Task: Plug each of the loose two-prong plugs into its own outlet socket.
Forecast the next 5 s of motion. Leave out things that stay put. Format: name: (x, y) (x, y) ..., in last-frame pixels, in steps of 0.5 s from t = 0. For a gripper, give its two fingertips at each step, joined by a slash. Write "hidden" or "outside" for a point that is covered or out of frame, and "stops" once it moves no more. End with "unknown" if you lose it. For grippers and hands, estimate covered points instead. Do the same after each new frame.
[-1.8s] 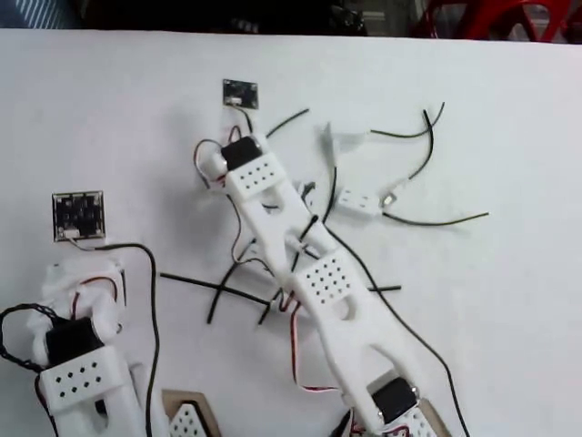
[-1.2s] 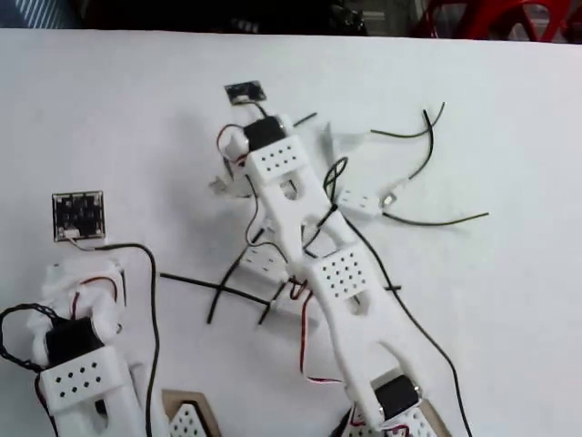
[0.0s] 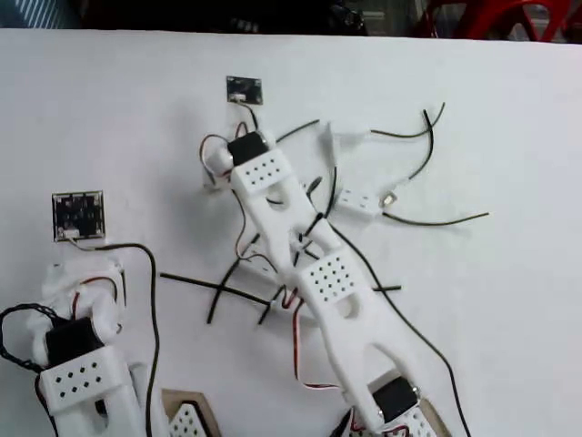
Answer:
white two-prong plug with black cord: (225, 181) (228, 190) (231, 198) hidden hidden hidden hidden (247, 204) (246, 205) (244, 208) (244, 209)
right gripper: (231, 187)/(253, 185) (231, 191)/(251, 190) (230, 195)/(249, 195) (232, 198)/(248, 196) (235, 199)/(250, 196) (239, 201)/(256, 196) (243, 199)/(261, 193) (245, 191)/(265, 185) (242, 193)/(263, 187) (240, 202)/(258, 195) (240, 206)/(252, 199)

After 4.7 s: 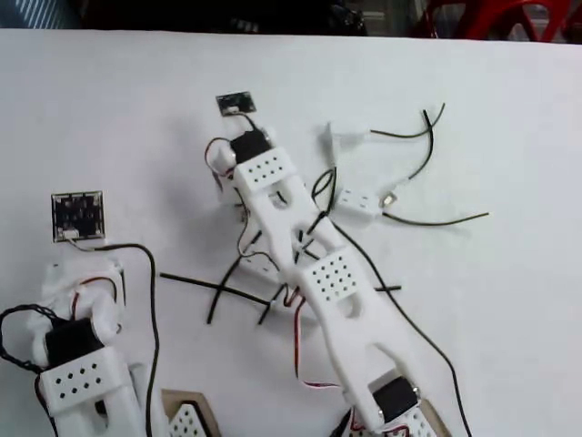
white two-prong plug with black cord: (244, 209) (255, 207) (305, 220) (360, 258) (365, 272) (366, 273) (368, 275) (374, 276) (372, 286) (364, 243) (361, 230)
right gripper: (239, 206)/(255, 198) (250, 204)/(261, 198) (298, 221)/(310, 213) (351, 264)/(364, 254) (355, 278)/(367, 268) (355, 276)/(368, 265) (357, 278)/(370, 268) (363, 279)/(376, 269) (361, 289)/(373, 279) (355, 240)/(368, 232) (353, 226)/(365, 218)

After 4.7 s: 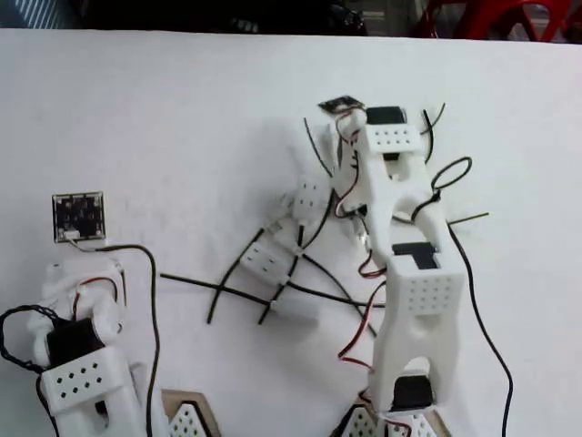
white two-prong plug with black cord: (362, 230) (361, 230) (360, 230) (360, 231) (339, 229) (305, 224) (270, 219) (253, 237) (245, 256) (265, 243) (351, 176)
left gripper: (102, 266)/(93, 267) (102, 266)/(93, 267) (102, 266)/(93, 267) (102, 266)/(93, 267) (108, 258)/(98, 258) (117, 244)/(107, 244) (127, 230)/(116, 230) (168, 205)/(152, 203) (214, 189)/(192, 184) (243, 217)/(220, 209) (248, 230)/(217, 221)
right gripper: (354, 223)/(366, 216) (352, 228)/(365, 220) (350, 229)/(363, 221) (350, 229)/(363, 221) (329, 226)/(342, 218) (294, 221)/(308, 213) (259, 215)/(274, 208) (241, 233)/(257, 224) (233, 253)/(248, 243) (257, 245)/(271, 234) (346, 171)/(358, 176)

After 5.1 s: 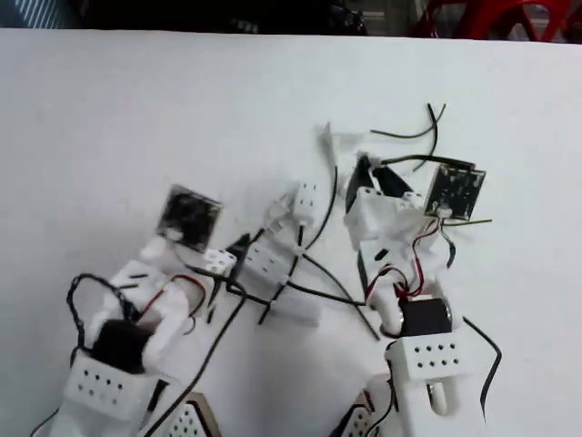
white two-prong plug with black cord: (368, 162) (412, 159) (412, 159) (412, 159) (408, 159) (402, 159) (387, 157) (292, 212) (257, 233) (233, 249) (224, 262)
white outlet socket with black cord: (294, 312) (294, 312) (294, 312) hidden hidden hidden (223, 271) (216, 268) (216, 268) (214, 271) (208, 285)
left gripper: (249, 233)/(216, 223) (277, 311)/(262, 280) (280, 315)/(277, 290) (258, 308)/(255, 288) (233, 298)/(226, 281) (206, 286)/(195, 272) (204, 283)/(185, 259) (145, 271)/(120, 258) (136, 271)/(116, 264) (130, 271)/(114, 269) (130, 271)/(114, 269)
right gripper: (364, 156)/(376, 165) (407, 152)/(419, 165) (407, 152)/(419, 165) (407, 152)/(419, 165) (404, 152)/(416, 165) (398, 152)/(410, 165) (382, 152)/(394, 164) (284, 210)/(298, 209) (251, 235)/(265, 230) (227, 253)/(241, 246) (219, 266)/(233, 258)

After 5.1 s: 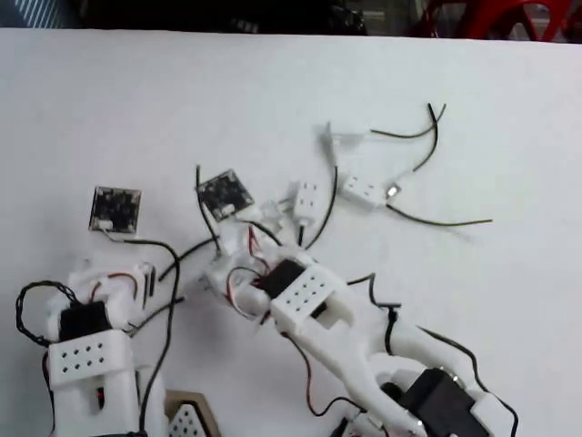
white two-prong plug with black cord: (223, 265) (214, 276) (214, 278) (214, 280) (214, 284) (215, 289) (216, 283) (228, 260) (240, 238) (256, 200) (273, 158)
white outlet socket with black cord: (207, 288) (202, 297) (201, 298) (200, 299) (199, 300) (199, 299) (200, 294) (211, 270) (222, 247) (240, 211) (260, 171)
left gripper: (130, 271)/(114, 269) (130, 271)/(114, 269) (120, 269)/(105, 268) (110, 267)/(97, 267) (102, 266)/(90, 267) stops
right gripper: (217, 269)/(231, 260) (208, 280)/(221, 270) (208, 282)/(221, 272) (208, 284)/(220, 274) (208, 287)/(220, 277) (209, 292)/(221, 282) (210, 286)/(222, 276) (221, 263)/(235, 254) (233, 240)/(247, 231) (256, 207)/(274, 200) (281, 172)/(304, 166)

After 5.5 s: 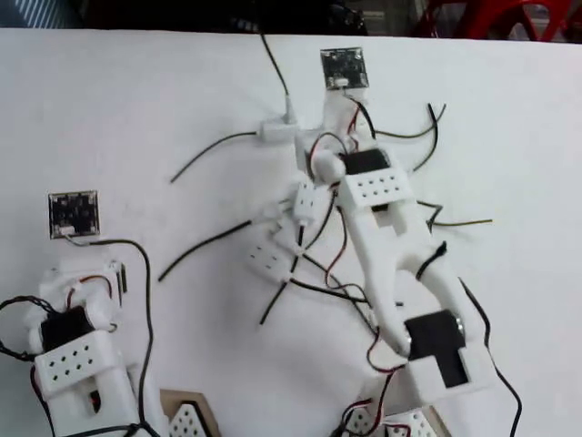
white two-prong plug with black cord: (269, 213) (269, 213) (267, 209) (265, 204) (262, 198) (256, 200) (250, 199) (244, 189) (240, 189) (236, 189) (234, 188)
right gripper: (306, 137)/(335, 132) (272, 207)/(288, 189) (263, 217)/(273, 199) (260, 211)/(267, 198) (257, 204)/(266, 192) (252, 206)/(261, 194) (247, 205)/(256, 193) (240, 197)/(250, 185) (237, 196)/(247, 184) (233, 195)/(244, 184) (231, 195)/(242, 184)

